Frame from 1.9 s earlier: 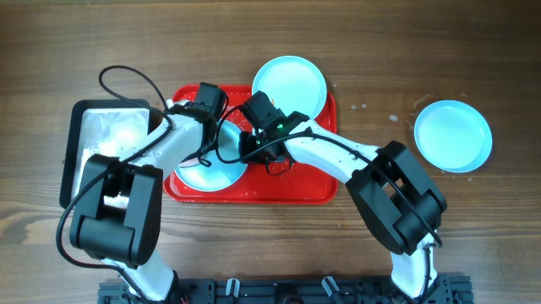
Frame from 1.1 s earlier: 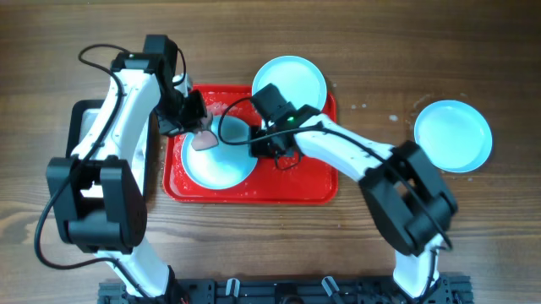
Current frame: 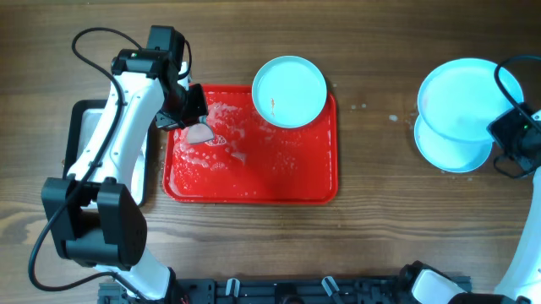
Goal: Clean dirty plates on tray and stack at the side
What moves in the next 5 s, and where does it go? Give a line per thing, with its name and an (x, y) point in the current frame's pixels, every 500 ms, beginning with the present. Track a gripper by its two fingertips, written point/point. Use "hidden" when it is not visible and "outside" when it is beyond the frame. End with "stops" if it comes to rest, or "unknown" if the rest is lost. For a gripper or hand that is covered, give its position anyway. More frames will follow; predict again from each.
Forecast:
light blue plate: (470, 100) (308, 114) (262, 104) (249, 112) (335, 122) (421, 132) (465, 137) (452, 134) stops
light blue plate: (289, 91) (289, 91) (289, 91) (289, 91) (289, 91) (289, 91) (289, 91) (289, 91) (289, 91) (279, 103) (255, 134)
pink sponge: (200, 132) (163, 124) stops
robot's left gripper: (197, 121)/(197, 121) (158, 114)/(159, 114) stops
robot's right gripper: (506, 132)/(506, 133) (345, 112)/(345, 112) (274, 99)/(275, 99) (259, 107)/(259, 107) (322, 108)/(322, 108) (511, 152)/(511, 152) (481, 165)/(481, 165) (480, 152)/(490, 171) (330, 92)/(347, 100) (312, 114)/(318, 117) (288, 146)/(290, 147)

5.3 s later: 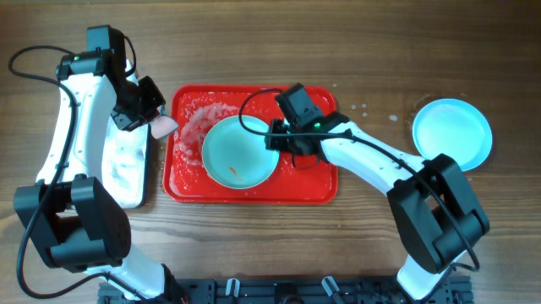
light blue plate: (240, 152) (240, 152) (242, 141) (243, 137) (246, 134) (245, 134) (246, 138) (247, 138) (246, 138) (245, 141) (243, 144)
pink sponge: (162, 125) (166, 125) (171, 126) (209, 143) (233, 146) (226, 135) (245, 154) (255, 153) (258, 149) (253, 159) (248, 169)
robot's left gripper: (157, 116)/(157, 116) (162, 116)/(162, 116) (162, 116)/(162, 116) (233, 132)/(233, 132) (228, 136)/(228, 136) (234, 138)/(234, 138) (251, 140)/(251, 140) (227, 137)/(227, 137) (263, 155)/(263, 155) (210, 149)/(210, 149) (256, 191)/(256, 191)
robot's right gripper: (265, 135)/(281, 137) (264, 133)/(276, 130) (276, 143)/(276, 143) (280, 146)/(280, 146) (280, 145)/(280, 145) (281, 145)/(281, 145) (281, 145)/(281, 145) (279, 152)/(279, 152) stops

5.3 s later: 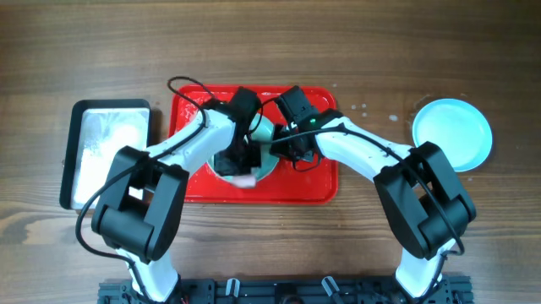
pink sponge: (244, 176) (239, 156) (235, 139) (237, 136) (239, 133) (223, 159) (240, 138) (241, 135) (242, 133) (228, 137) (216, 141)
robot's left gripper: (246, 173)/(246, 173) (231, 154)/(231, 153) (205, 137)/(205, 137) (241, 149)/(241, 149) (235, 126)/(235, 126) (231, 160)/(231, 160) (232, 132)/(232, 132) (250, 164)/(250, 164) (236, 124)/(236, 124) (249, 171)/(250, 171) (215, 135)/(215, 135)

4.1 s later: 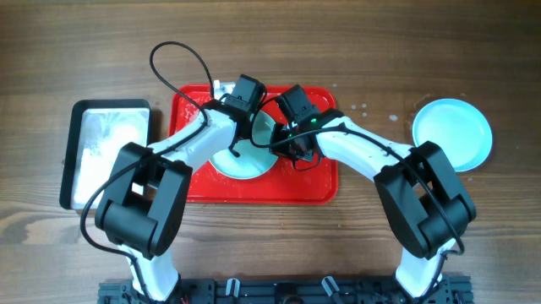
light blue plate: (242, 144) (241, 143) (246, 140) (271, 126) (292, 116) (284, 125) (372, 119) (451, 132) (461, 138) (457, 136) (452, 133)
pink sponge: (238, 133) (226, 138) (215, 140) (209, 134) (204, 128) (204, 128) (204, 128) (204, 128) (182, 133) (145, 140) (109, 147)
robot's left gripper: (223, 128)/(223, 128) (259, 173)/(259, 173) (206, 133)/(206, 133) (202, 122)/(202, 122) (202, 119)/(202, 119) (202, 119)/(202, 119) (202, 119)/(202, 119) (202, 119)/(202, 119) (202, 119)/(202, 119) (186, 113)/(186, 113) (96, 140)/(106, 131)
robot's right gripper: (277, 150)/(278, 151) (277, 151)/(278, 151) (275, 146)/(275, 146) (331, 110)/(331, 110) (312, 113)/(312, 113) (306, 129)/(306, 129) (416, 114)/(417, 115) (486, 175)/(486, 175) (472, 159)/(476, 167) (465, 120)/(485, 148) (348, 121)/(378, 129)

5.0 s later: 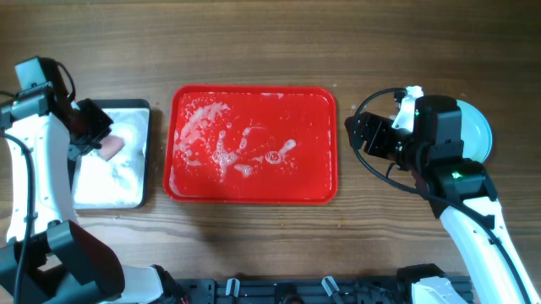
pink sponge: (109, 147) (101, 163) (94, 178) stops
robot's left gripper: (96, 140)/(106, 131) (98, 139)/(133, 111) (108, 135)/(144, 109) (108, 135)/(144, 109) (108, 135)/(144, 109) (108, 135)/(144, 109) (108, 135)/(144, 109) (108, 135)/(144, 108) (98, 103)/(141, 80) (137, 153)/(177, 152) (142, 164)/(180, 159)
robot's right gripper: (348, 121)/(378, 129) (358, 122)/(394, 131) (399, 135)/(428, 153) (396, 141)/(426, 158) (432, 100)/(475, 116) (425, 129)/(479, 128) (389, 150)/(435, 144) (381, 156)/(424, 153) stops

